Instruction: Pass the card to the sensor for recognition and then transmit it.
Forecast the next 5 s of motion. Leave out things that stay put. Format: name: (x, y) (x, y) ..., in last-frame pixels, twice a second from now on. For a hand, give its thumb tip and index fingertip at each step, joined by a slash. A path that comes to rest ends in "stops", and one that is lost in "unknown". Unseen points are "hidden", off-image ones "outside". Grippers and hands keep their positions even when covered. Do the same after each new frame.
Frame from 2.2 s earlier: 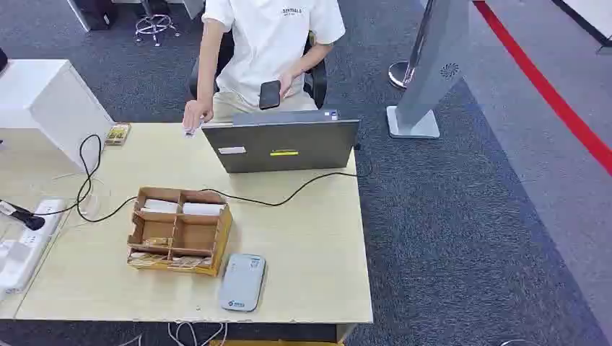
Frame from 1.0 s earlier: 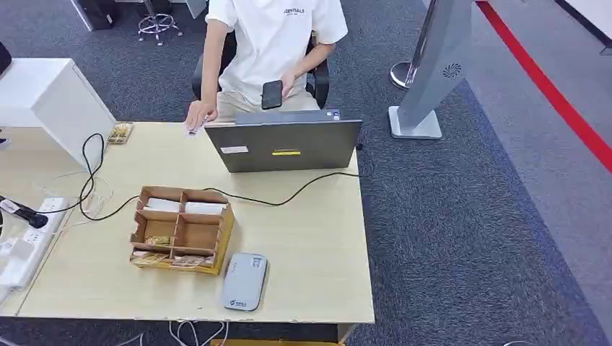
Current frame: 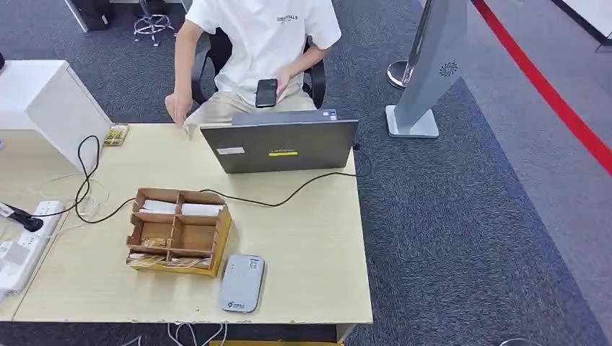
white ID card: (185, 128) (146, 139) (82, 140) (17, 141) (14, 144) (12, 148) (56, 158) (132, 171) (190, 189) (221, 221) (231, 241)
black smartphone: (266, 93) (273, 101) (274, 104) (275, 107) (272, 106) (268, 105) (257, 103) (240, 100) (227, 103) (222, 108) (222, 109)
robot hand: outside outside outside outside outside (4, 158)/(1, 150) (49, 166)/(46, 159) (125, 180)/(121, 173) (180, 197)/(176, 192) (212, 226)/(210, 220) (225, 244)/(223, 236)
human hand on the left: (185, 119)/(181, 125) (148, 130)/(137, 133) (83, 129)/(82, 134) (18, 128)/(27, 135) (29, 128)/(36, 136) (40, 129)/(46, 138) (98, 120)/(102, 129) (187, 105)/(189, 113) (217, 100)/(215, 108) (213, 102)/(208, 110) (214, 102)/(209, 111)
human hand on the right: (278, 93)/(271, 99) (284, 99)/(277, 106) (285, 101)/(279, 108) (287, 103)/(281, 110) (284, 103)/(277, 110) (280, 103)/(273, 109) (269, 101)/(263, 108) (252, 97)/(249, 105) (279, 101)/(282, 108) (307, 106)/(312, 113) (308, 108)/(312, 115)

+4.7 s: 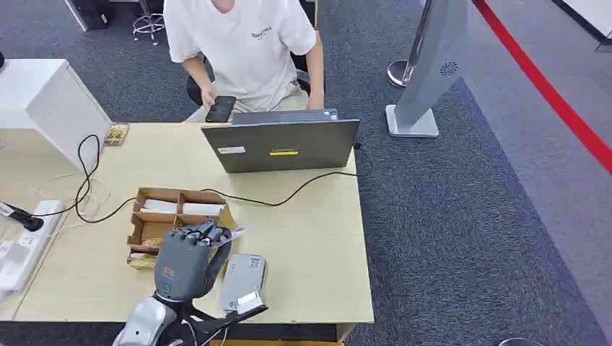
white ID card: (229, 237) (232, 243) (235, 250) (237, 254) (235, 256) (231, 263) (228, 270) (225, 271) (225, 274) (225, 274) (244, 273)
robot hand: (223, 240)/(221, 232) (227, 246)/(225, 239) (231, 252)/(228, 245) (233, 257)/(230, 249) (232, 259)/(230, 251) (230, 265)/(232, 256) (229, 271)/(233, 261) (219, 274)/(224, 264) (218, 277)/(224, 267) (217, 276)/(223, 266) (231, 278)/(237, 267)
human hand on the right: (311, 108)/(315, 115) (306, 108)/(310, 115) (301, 109)/(306, 115) (298, 109)/(303, 116) (298, 109)/(303, 116) (298, 109)/(303, 116) (297, 109)/(302, 116) (298, 109)/(303, 116) (267, 104)/(265, 112) (234, 101)/(226, 102) (222, 101)/(210, 100)

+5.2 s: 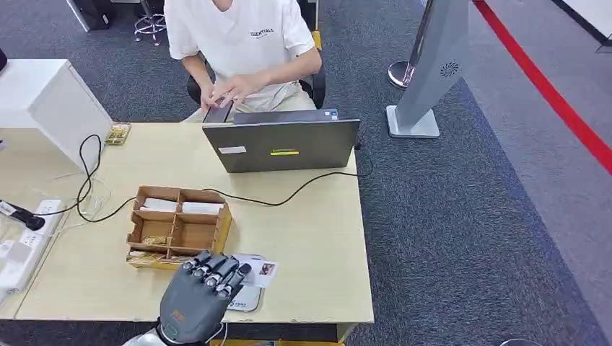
white ID card: (256, 272) (169, 198) (100, 136) (104, 129) (108, 122) (193, 123) (211, 142) stops
robot hand: (241, 279)/(247, 269) (160, 205)/(160, 196) (93, 148)/(89, 136) (84, 158)/(78, 126) (75, 167)/(68, 115) (94, 175)/(87, 121) (156, 198)/(153, 152) (196, 243)/(196, 198) (188, 250)/(200, 197) (189, 251)/(204, 202) (194, 255)/(211, 213)
human hand on the right: (223, 102)/(210, 100) (211, 104)/(194, 101) (196, 106)/(177, 103) (167, 109)/(151, 109) (138, 113)/(125, 115) (202, 113)/(193, 116) (212, 119)/(207, 127) (212, 119)/(207, 126) (231, 110)/(229, 117) (260, 106)/(261, 112) (291, 109)/(293, 115)

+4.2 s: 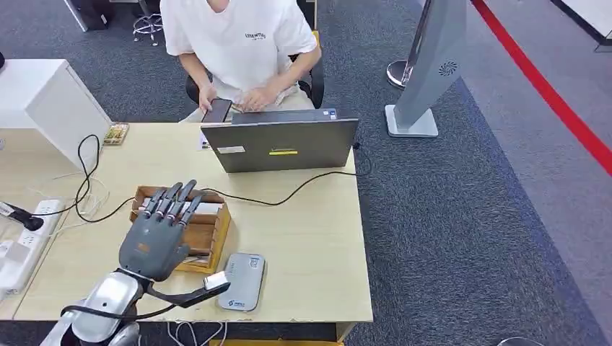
gold patterned card: (187, 260) (187, 260) (187, 260) (187, 260) (187, 260) (187, 260) (186, 257) (185, 249) stops
robot hand: (186, 248)/(200, 196) (191, 253)/(207, 207) (195, 257)/(214, 217) (199, 260)/(220, 226) (198, 260)/(218, 225) (195, 267)/(216, 230) (176, 299)/(195, 250) (164, 308)/(181, 253) (156, 310)/(168, 253) (156, 306)/(162, 248) (159, 298)/(162, 241)
human hand on the right: (242, 104)/(241, 111) (272, 107)/(274, 114) (303, 110)/(307, 116) (327, 112)/(332, 119) stops

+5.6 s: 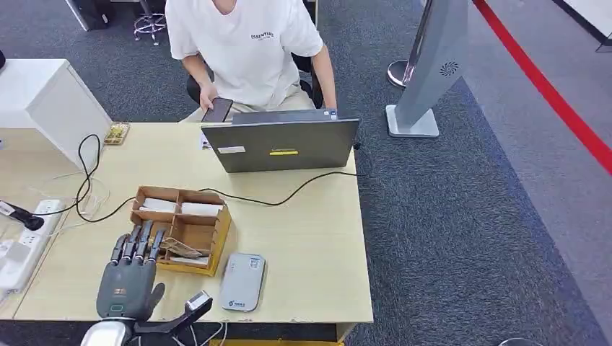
cardboard divider box: (178, 230) (178, 230) (178, 230) (178, 230) (178, 230) (178, 230) (178, 230) (177, 232) (172, 235) (166, 229) (166, 229)
gold patterned card: hidden (146, 258) (146, 258) (146, 258) (146, 258) (146, 258) (146, 258) (146, 259) (145, 260) (141, 243) (122, 175)
gold patterned card: (183, 248) (183, 248) (183, 248) (183, 248) (183, 248) (183, 248) (183, 248) (181, 253) (178, 262) (186, 250) (187, 250)
robot hand: (161, 285)/(162, 229) (152, 285)/(149, 230) (144, 287)/(141, 230) (147, 280)/(142, 224) (149, 276)/(144, 221) (149, 277)/(146, 222) (150, 280)/(147, 225) (150, 272)/(148, 238) (147, 264)/(146, 251) (143, 247)/(141, 235) (122, 182)/(118, 170)
human hand on the right: (326, 112)/(332, 119) (326, 112)/(332, 119) (326, 112)/(332, 119) (326, 112)/(332, 119) (326, 112)/(332, 119) (326, 112)/(332, 119) (326, 112)/(332, 119) (326, 112)/(332, 119) (326, 112)/(332, 119) (310, 111)/(315, 119) (232, 107)/(232, 119)

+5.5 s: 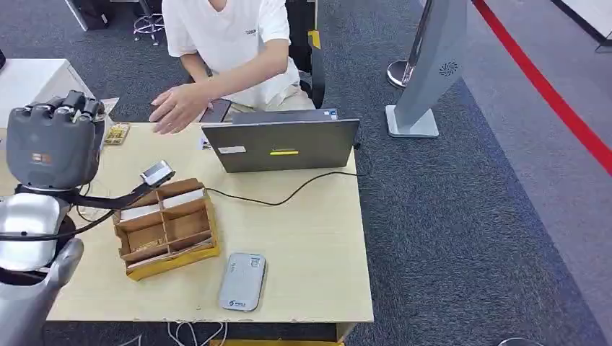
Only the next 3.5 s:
gold patterned card: (102, 108) (115, 120) (132, 129) (152, 134) (163, 137) stops
robot hand: (100, 117)/(96, 105) (113, 126)/(109, 116) (128, 135)/(126, 125) (146, 178)/(145, 133) (138, 243)/(140, 189) (112, 324)/(119, 275) outside outside
human hand on the right: (153, 102)/(149, 119) (131, 114)/(131, 125) (136, 123)/(135, 132) (146, 123)/(149, 134) (155, 126)/(155, 137) (163, 133)/(157, 141) (163, 135)/(155, 142) (188, 108)/(181, 111)

